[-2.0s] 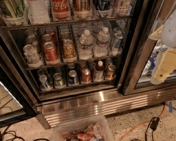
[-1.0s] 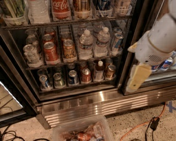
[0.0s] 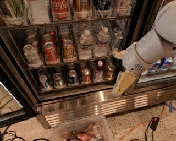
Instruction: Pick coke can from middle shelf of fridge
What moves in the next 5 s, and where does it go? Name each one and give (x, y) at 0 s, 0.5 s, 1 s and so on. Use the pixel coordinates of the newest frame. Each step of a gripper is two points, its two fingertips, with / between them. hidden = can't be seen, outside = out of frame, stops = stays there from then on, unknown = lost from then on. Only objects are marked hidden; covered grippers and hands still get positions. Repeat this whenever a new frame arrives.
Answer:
robot gripper with yellow fingers: (114, 94)/(115, 56) (97, 94)/(100, 58) (85, 93)/(89, 58) (75, 93)/(81, 57) (63, 93)/(71, 59) (51, 93)/(63, 61) (42, 93)/(59, 61) (38, 89)/(56, 60) (36, 84)/(53, 60) (38, 81)/(55, 60) (39, 78)/(57, 59)

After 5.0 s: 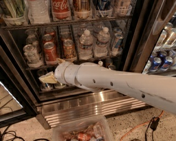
robot gripper with yellow fingers: (39, 78)/(57, 59) (39, 79)/(61, 56) (38, 80)/(64, 55) (40, 77)/(67, 55) (44, 72)/(70, 55) (44, 68)/(67, 54) (43, 66)/(66, 52) (44, 64)/(64, 53) (45, 63)/(63, 52) (46, 61)/(63, 52) (44, 59)/(61, 49)

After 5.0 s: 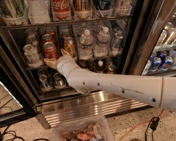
red coke can: (51, 53) (51, 52) (51, 52) (51, 52) (53, 52) (53, 52) (53, 52) (53, 52) (53, 52) (54, 52) (55, 53)
robot gripper with yellow fingers: (44, 59)/(61, 49) (44, 57)/(60, 47) (44, 55)/(58, 48) (44, 55)/(58, 48) (45, 55)/(59, 48) (44, 55)/(59, 47) (44, 55)/(59, 47) (45, 55)/(59, 47) (45, 55)/(59, 47) (46, 56)/(61, 47) (47, 57)/(62, 48)

